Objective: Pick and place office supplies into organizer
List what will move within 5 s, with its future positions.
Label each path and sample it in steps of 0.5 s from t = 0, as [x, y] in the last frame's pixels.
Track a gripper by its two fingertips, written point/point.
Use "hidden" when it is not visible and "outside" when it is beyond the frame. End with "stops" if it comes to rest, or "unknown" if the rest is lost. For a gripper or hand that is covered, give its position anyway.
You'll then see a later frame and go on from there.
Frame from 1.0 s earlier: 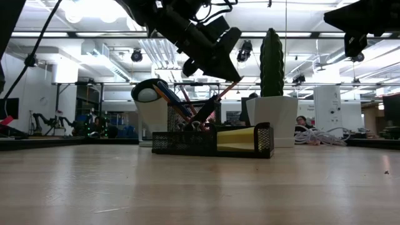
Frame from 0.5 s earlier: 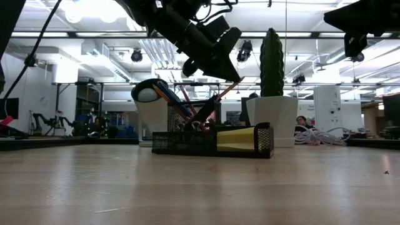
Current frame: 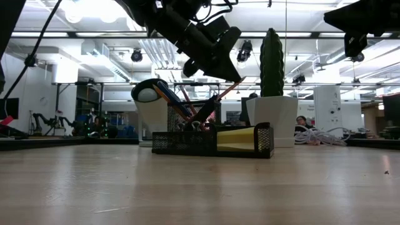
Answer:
orange pencil: [216, 100] [216, 100] [216, 100] [217, 94] [218, 80] [217, 76] [205, 86] [207, 95] [210, 103] stops
robot's left gripper: [235, 78]/[235, 78] [232, 81]/[240, 78] [230, 87]/[237, 84] [235, 83]/[236, 83] [237, 62]/[238, 62] [233, 59]/[233, 59] [218, 72]/[218, 72] [215, 78]/[218, 77] [218, 48]/[224, 40] [188, 1]/[188, 1] [131, 18]/[131, 18]

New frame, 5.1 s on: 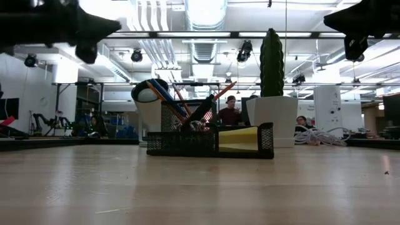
robot's left gripper: [121, 24]/[121, 24] [105, 52]/[105, 52] [103, 48]/[103, 48] [104, 52]/[104, 52] [103, 58]/[103, 58] [102, 64]/[102, 64] stops
robot's right gripper: [323, 21]/[323, 21] [324, 18]/[324, 18] [337, 18]/[337, 18] [326, 25]/[326, 25] [322, 43]/[322, 43] [317, 52]/[317, 52] stops

